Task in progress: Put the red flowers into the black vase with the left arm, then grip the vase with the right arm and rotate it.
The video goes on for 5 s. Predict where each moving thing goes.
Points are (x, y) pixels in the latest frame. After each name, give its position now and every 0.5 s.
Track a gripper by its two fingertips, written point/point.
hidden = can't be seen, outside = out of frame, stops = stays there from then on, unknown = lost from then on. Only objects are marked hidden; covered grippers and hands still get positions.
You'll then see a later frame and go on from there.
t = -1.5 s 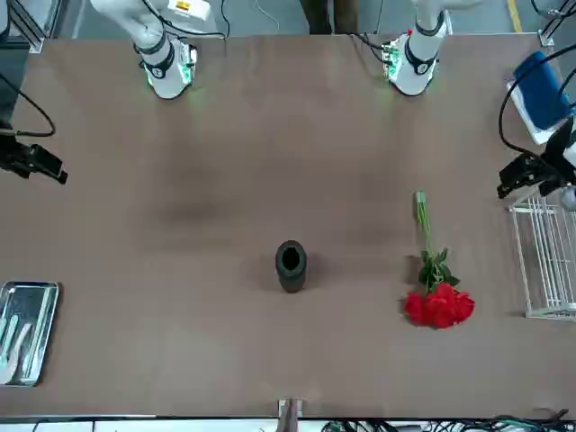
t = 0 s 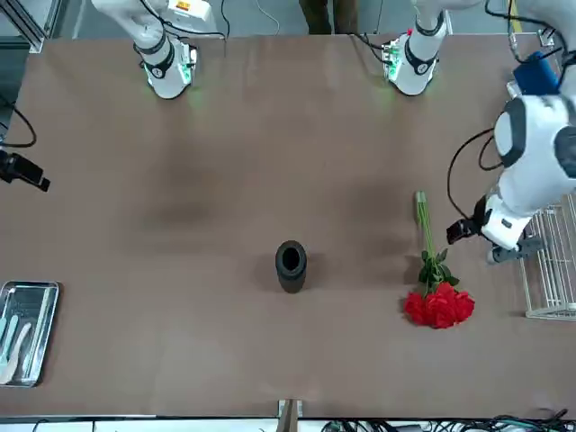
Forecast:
red rose bouquet: (436, 283) (436, 283) (436, 283) (437, 283) (443, 284) (463, 289) (505, 294) (518, 291) (490, 264) (455, 235) (407, 221)
left gripper: (46, 191)/(49, 182) (53, 193)/(56, 184) (60, 196)/(63, 186) (62, 196)/(65, 187) (64, 195)/(68, 185) (70, 192)/(73, 182) (73, 191)/(75, 181) (74, 191)/(77, 181) (71, 191)/(75, 182) stops
right gripper: (447, 232)/(450, 243) (435, 239)/(446, 245) (422, 245)/(442, 247) (420, 246)/(436, 246) (428, 247)/(436, 246) (438, 253)/(446, 248) (463, 261)/(470, 249) (465, 261)/(472, 249) (434, 252)/(440, 240) (400, 243)/(406, 231) (368, 240)/(375, 230)

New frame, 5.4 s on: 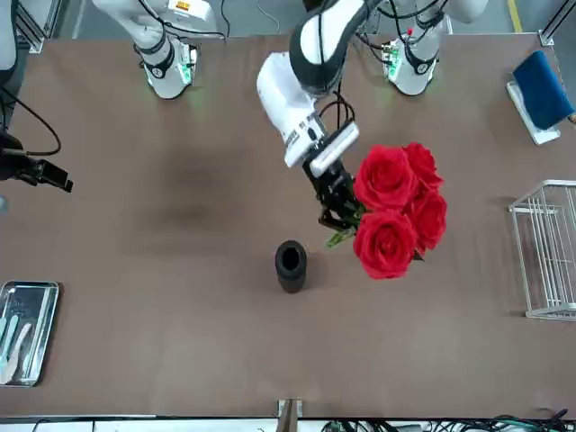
red rose bouquet: (392, 214) (365, 212) (343, 209) (327, 207) (320, 214) (316, 223) (315, 229) (313, 229) (310, 224) (310, 228) (308, 235)
right gripper: (353, 235)/(362, 227) (330, 235)/(340, 228) (311, 235)/(322, 228) (298, 233)/(309, 228) (295, 237)/(305, 232) (293, 243)/(304, 239) (292, 247)/(303, 243) (290, 249)/(304, 243) (288, 249)/(305, 243) (285, 250)/(309, 241) (282, 250)/(312, 240)

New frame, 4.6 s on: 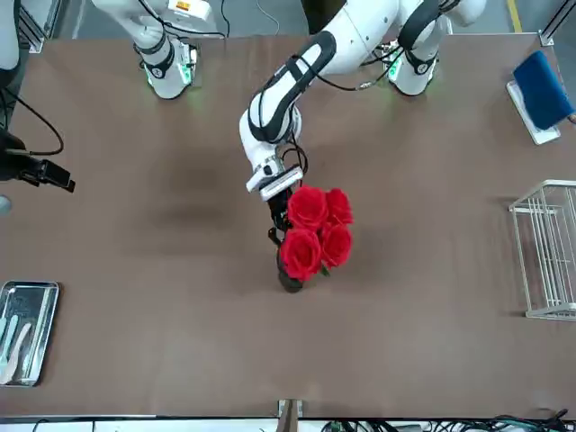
red rose bouquet: (312, 235) (307, 235) (301, 235) (298, 230) (281, 253) (280, 246) (276, 246) stops
left gripper: (72, 192)/(75, 183) (72, 192)/(75, 183) (72, 192)/(75, 183) (74, 193)/(77, 183) (76, 193)/(78, 183) (76, 193)/(78, 183) (76, 193)/(78, 183) (76, 193)/(78, 183) (76, 193)/(78, 183) (79, 194)/(82, 184) (100, 205)/(104, 193)
right gripper: (284, 251)/(311, 240) (282, 250)/(312, 239) (280, 249)/(313, 239) (277, 246)/(311, 235) (275, 242)/(310, 231) (273, 240)/(308, 229) (268, 234)/(303, 222) (262, 226)/(297, 214) (258, 212)/(291, 199) (261, 190)/(289, 172) (273, 165)/(304, 141)

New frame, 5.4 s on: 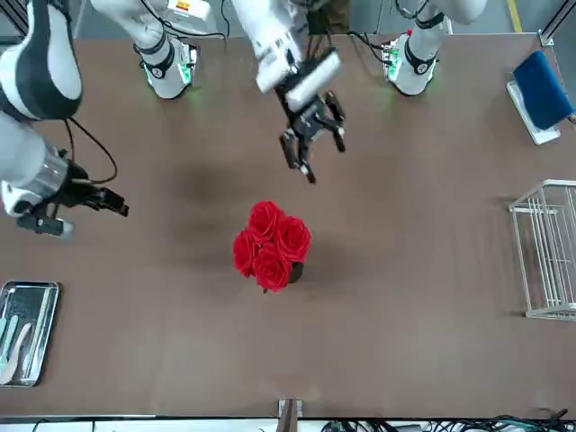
red rose bouquet: (273, 246) (273, 246) (273, 246) (273, 246) (276, 249) (281, 255) (283, 258) (282, 258) (282, 258) (280, 254) (278, 249)
left gripper: (125, 217)/(129, 207) (187, 221)/(190, 211) (234, 224)/(239, 212) (256, 229)/(260, 217) (267, 238)/(277, 224) (271, 254)/(290, 236) (273, 263)/(297, 243) (274, 266)/(300, 247) stops
right gripper: (313, 183)/(343, 151) (381, 227)/(406, 187) (451, 234)/(444, 222) (501, 213)/(497, 203) (484, 183)/(481, 167) (486, 177)/(485, 160) (491, 178)/(489, 162) (494, 178)/(492, 164) (497, 179)/(495, 166) (503, 178)/(501, 166) (504, 178)/(503, 165)

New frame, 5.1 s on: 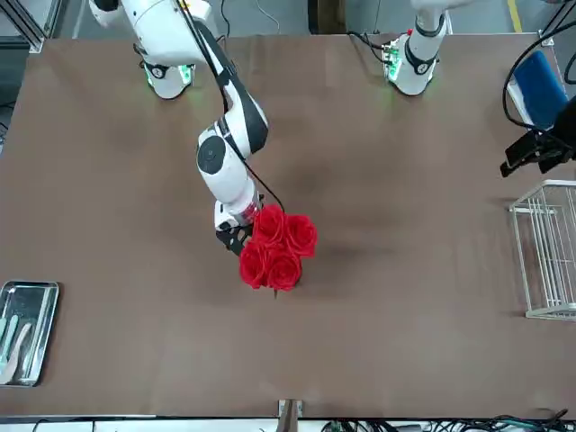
red rose bouquet: (277, 247) (283, 243) (291, 229) (292, 206) (281, 180) (274, 179) (275, 178) (269, 185) (268, 189) (269, 190) (265, 193)
black vase: (287, 258) hidden (287, 249) (277, 238) (266, 236) (261, 240) (261, 241) (259, 243) stops
left gripper: (274, 265)/(300, 250) (275, 260)/(301, 246) (275, 252)/(298, 234) (272, 244)/(284, 221) (275, 236)/(256, 223) (275, 236)/(248, 234) (276, 233)/(243, 245) (273, 226)/(239, 255) (266, 218)/(237, 258) (256, 208)/(237, 254) (246, 199)/(236, 246)

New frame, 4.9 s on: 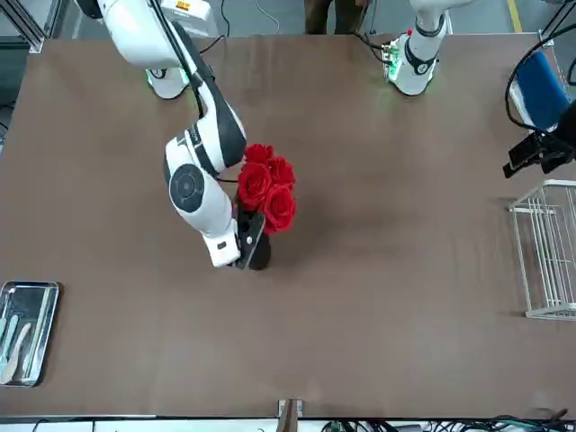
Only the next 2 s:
red rose bouquet: (265, 192) (264, 200) (262, 203) (259, 205) (257, 206)
left gripper: (248, 200)/(237, 247) (239, 195)/(233, 241) (227, 193)/(220, 236) (214, 193)/(205, 231) (206, 193)/(196, 229)

